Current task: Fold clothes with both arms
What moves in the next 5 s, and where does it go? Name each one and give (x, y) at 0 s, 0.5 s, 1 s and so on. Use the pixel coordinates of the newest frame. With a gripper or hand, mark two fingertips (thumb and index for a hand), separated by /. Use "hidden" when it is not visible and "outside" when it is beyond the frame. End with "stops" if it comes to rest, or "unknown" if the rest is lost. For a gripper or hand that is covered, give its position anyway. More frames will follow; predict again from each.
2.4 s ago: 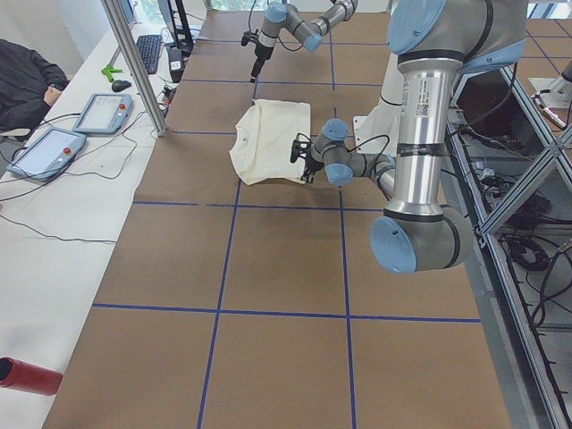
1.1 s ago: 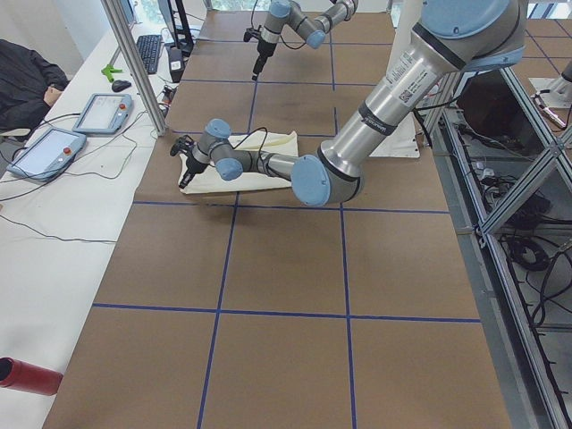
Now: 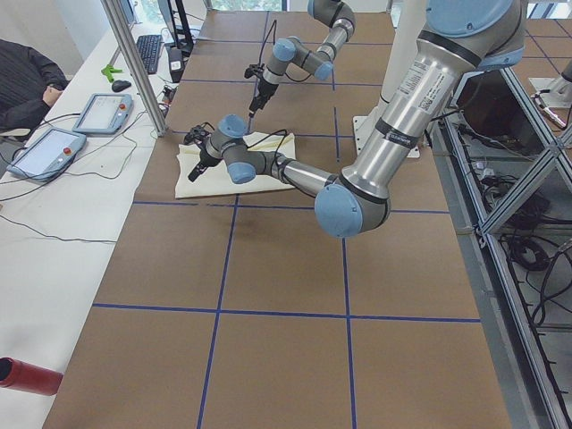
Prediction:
cream shirt: (236, 165) (236, 165) (236, 165) (236, 165) (236, 165) (236, 165) (245, 157) (257, 145) (264, 139) stops
seated person's hand: (56, 91)/(61, 97) (56, 91)/(61, 97) (56, 91)/(61, 97) (56, 91)/(61, 97) (56, 91)/(61, 97) (56, 91)/(61, 97) (56, 91)/(61, 97) (56, 91)/(61, 97) (56, 90)/(60, 96) (51, 84)/(57, 89) (46, 77)/(53, 83)
robot's left gripper: (192, 180)/(206, 166) (194, 179)/(208, 166) (195, 181)/(208, 168) (195, 183)/(209, 169) (195, 183)/(209, 169) (195, 183)/(209, 168) (196, 183)/(210, 168) (199, 183)/(212, 168) (207, 180)/(219, 164) (238, 185)/(247, 165) (247, 186)/(256, 166)
robot's right gripper: (251, 117)/(260, 110) (251, 131)/(258, 124) (255, 138)/(260, 132) (258, 140)/(262, 134) (260, 140)/(263, 134) (261, 137)/(262, 136) (264, 131)/(264, 131) (284, 113)/(284, 113) (288, 112)/(290, 107) (299, 113)/(300, 103) (310, 119)/(307, 110)

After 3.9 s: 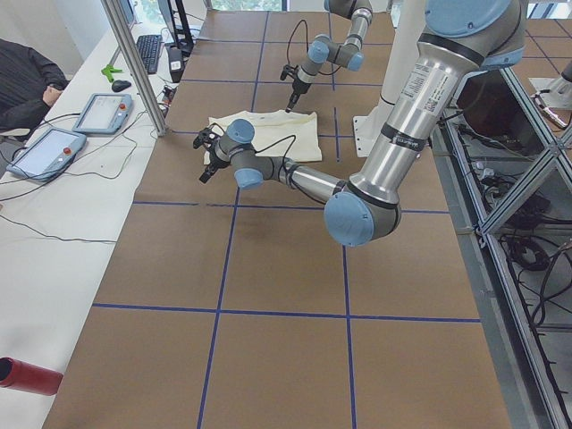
seated person's hand: (56, 91)/(61, 97) (51, 85)/(57, 90) (46, 78)/(53, 83) (44, 76)/(52, 81) (45, 77)/(53, 82) (46, 78)/(54, 83) (49, 80)/(57, 86) (52, 84)/(59, 89) (54, 87)/(60, 92) stops
robot's left gripper: (204, 180)/(217, 165) (235, 184)/(245, 165) (246, 186)/(256, 166) (247, 186)/(256, 166) (247, 186)/(256, 166) (247, 186)/(256, 166) (247, 186)/(256, 166) (247, 186)/(256, 166) (247, 186)/(257, 166) (263, 172)/(268, 151) (297, 160)/(293, 138)
robot's right gripper: (288, 113)/(290, 108) (298, 113)/(299, 102) (309, 119)/(307, 109) (309, 119)/(304, 112) (310, 119)/(305, 112) (310, 118)/(308, 115) (308, 116)/(308, 116) (309, 111)/(309, 111) (312, 112)/(311, 107) (312, 105)/(310, 99) (303, 97)/(305, 93)

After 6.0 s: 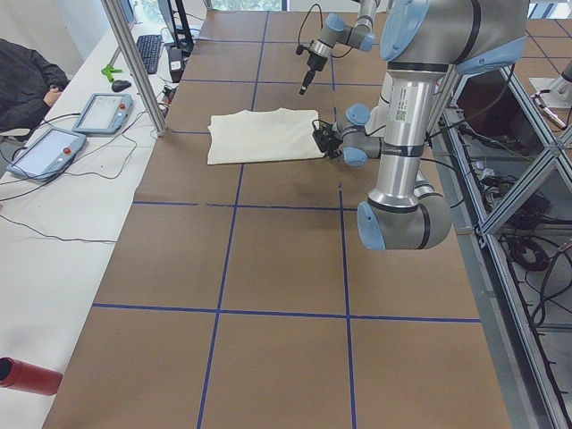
robot's left gripper: (325, 156)/(318, 142) (325, 158)/(318, 144) (323, 156)/(319, 148) (321, 150)/(321, 149) (321, 148)/(321, 147) (321, 147)/(321, 147) (321, 147)/(321, 147) (321, 147)/(321, 147) (321, 147)/(321, 147) (323, 141)/(322, 140) (334, 116)/(334, 115)
robot's right gripper: (301, 95)/(303, 92) (301, 96)/(303, 92) (301, 96)/(303, 92) (299, 98)/(304, 95) (300, 106)/(307, 101) (309, 117)/(317, 112) (309, 120)/(318, 115) (309, 120)/(317, 117) (311, 119)/(312, 119) (310, 113)/(311, 113) (321, 94)/(321, 94)

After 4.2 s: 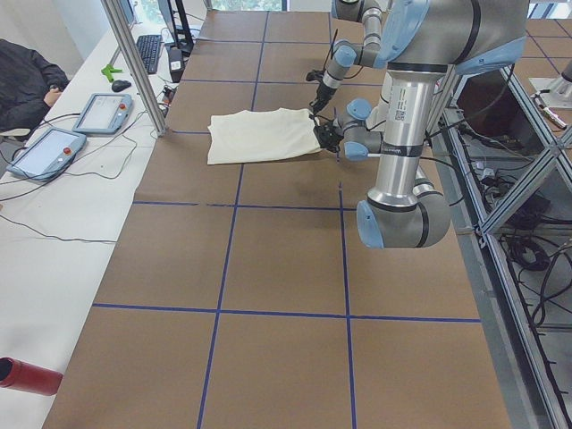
cream shirt: (265, 136) (273, 135) (280, 135) (284, 135) (280, 136) (277, 138) (274, 140) stops
robot's left gripper: (322, 147)/(321, 146) (326, 129)/(326, 129) (337, 113)/(337, 112) (337, 114)/(337, 113) (318, 117)/(318, 116) (292, 121)/(292, 120) (277, 125)/(276, 125) (268, 136)/(268, 136) (266, 143)/(266, 143) (265, 147)/(265, 146) (264, 148)/(263, 143)
robot's right gripper: (311, 119)/(311, 118) (312, 106)/(313, 106) (325, 91)/(325, 91) (321, 92)/(322, 92) (306, 92)/(307, 92) (286, 96)/(286, 96) (269, 108)/(269, 108) (264, 113)/(264, 113) (261, 118)/(261, 118) stops

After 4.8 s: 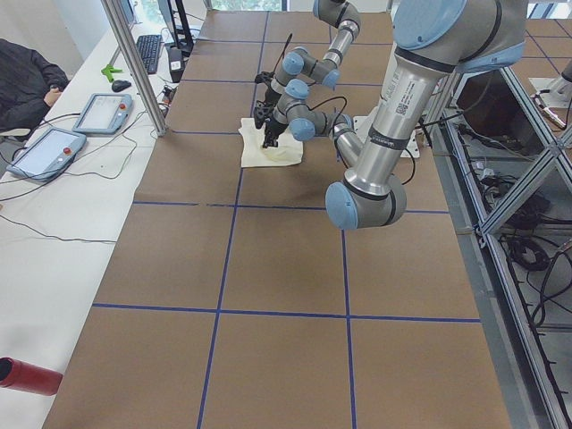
robot's left gripper: (264, 147)/(264, 146) (261, 150)/(262, 137) (258, 151)/(261, 134) (258, 151)/(261, 133) (259, 151)/(262, 133) (265, 154)/(267, 136) (281, 157)/(282, 145) (287, 153)/(287, 149) (287, 152)/(287, 152) (290, 163)/(290, 163) (291, 165)/(291, 164)
robot's right gripper: (260, 120)/(260, 120) (257, 120)/(263, 117) (268, 128)/(274, 119) (267, 130)/(271, 119) (250, 121)/(256, 109) (238, 109)/(246, 100) stops

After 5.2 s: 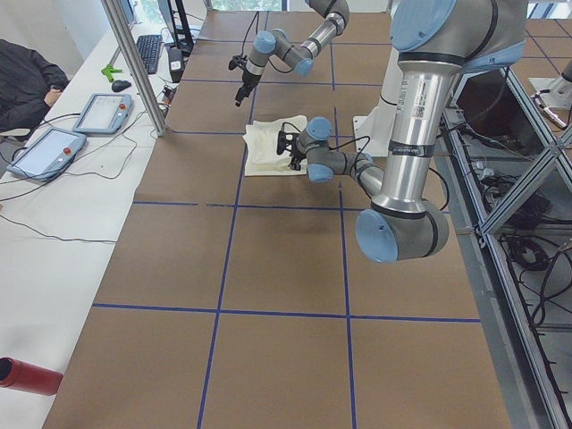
robot's left gripper: (290, 166)/(291, 156) (288, 156)/(288, 136) (288, 162)/(287, 142) (289, 169)/(288, 150) (286, 163)/(286, 144) (273, 157)/(273, 138) (268, 165)/(269, 147) (265, 171)/(267, 154) (256, 170)/(260, 153) (259, 166)/(265, 149) (268, 165)/(275, 147)
robot's right gripper: (238, 107)/(247, 98) (238, 107)/(247, 98) (238, 107)/(247, 98) (239, 107)/(247, 98) (239, 107)/(247, 98) (239, 107)/(247, 98) (239, 107)/(247, 98) (239, 107)/(247, 98) (240, 107)/(248, 98) (245, 91)/(250, 80) (260, 56)/(261, 46)

